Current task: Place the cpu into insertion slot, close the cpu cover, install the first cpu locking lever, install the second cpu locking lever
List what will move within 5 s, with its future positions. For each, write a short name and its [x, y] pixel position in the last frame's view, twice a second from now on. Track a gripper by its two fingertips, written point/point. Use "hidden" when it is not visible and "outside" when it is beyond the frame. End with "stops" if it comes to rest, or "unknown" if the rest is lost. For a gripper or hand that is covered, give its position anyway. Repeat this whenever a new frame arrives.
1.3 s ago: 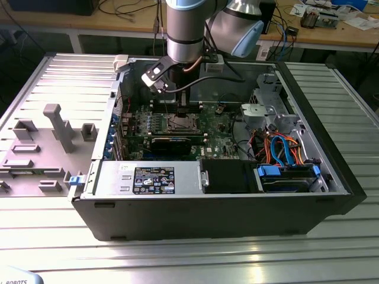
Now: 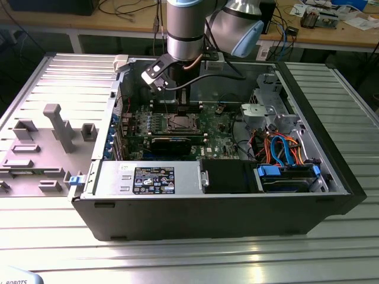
gripper: [182, 115]/[182, 115] [182, 114]/[182, 114] [182, 114]/[182, 113] [182, 114]/[182, 113] [182, 114]/[182, 113] [182, 113]/[182, 113] [182, 112]/[182, 112] [183, 109]/[183, 109] [183, 106]/[183, 106] stops

